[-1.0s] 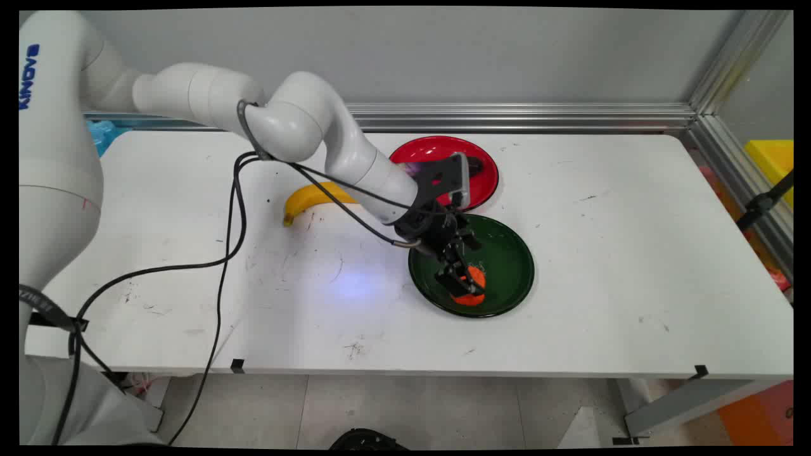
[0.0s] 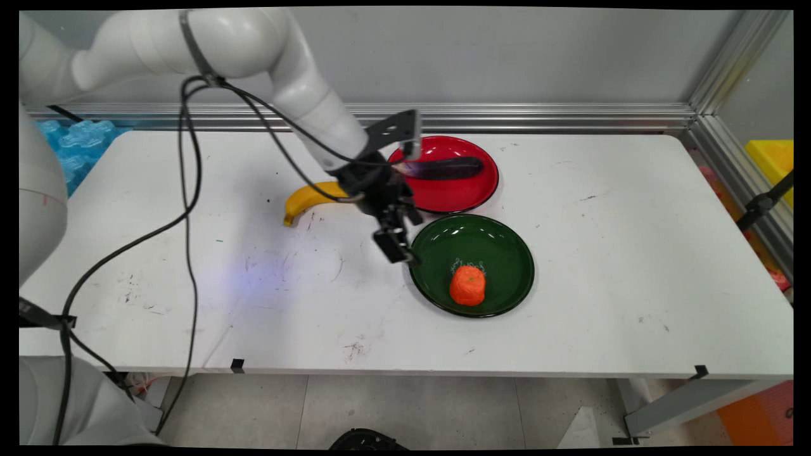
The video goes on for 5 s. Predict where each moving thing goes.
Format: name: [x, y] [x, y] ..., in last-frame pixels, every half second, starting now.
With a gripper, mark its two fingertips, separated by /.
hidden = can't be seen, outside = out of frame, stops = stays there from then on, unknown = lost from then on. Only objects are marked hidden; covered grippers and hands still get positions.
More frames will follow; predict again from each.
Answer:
purple eggplant: [441, 168] [441, 168] [441, 168] [441, 168] [441, 168] [441, 168] [443, 168] [446, 168] [449, 167] [461, 198] [469, 229]
robot gripper: [409, 258]/[419, 220] [376, 251]/[383, 211] [384, 220]/[389, 183] [407, 192]/[411, 158] [424, 177]/[428, 146] [434, 177]/[438, 149] [440, 177]/[442, 155] [443, 175]/[445, 157] [446, 173]/[447, 159] [456, 204]/[457, 191] [464, 236]/[465, 222]

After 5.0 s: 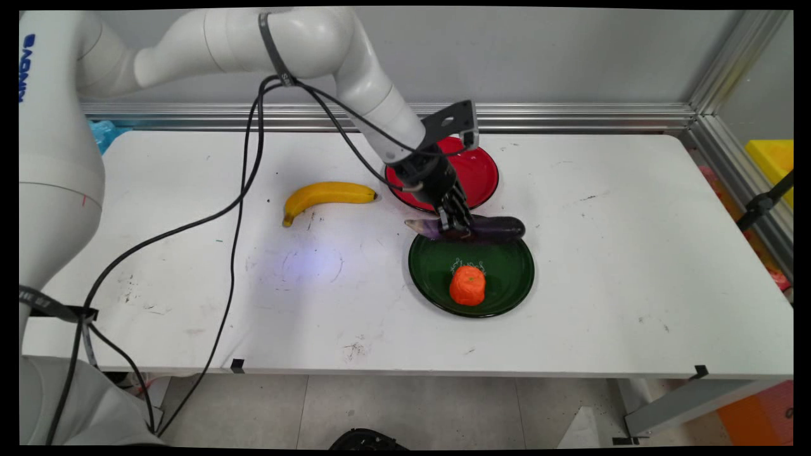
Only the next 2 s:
purple eggplant: [469, 229] [473, 240] [476, 239] [476, 239] [474, 252]
robot gripper: [464, 236]/[465, 222] [469, 247]/[470, 232] [472, 248]/[474, 232] [473, 248]/[474, 232] [474, 255]/[478, 233]

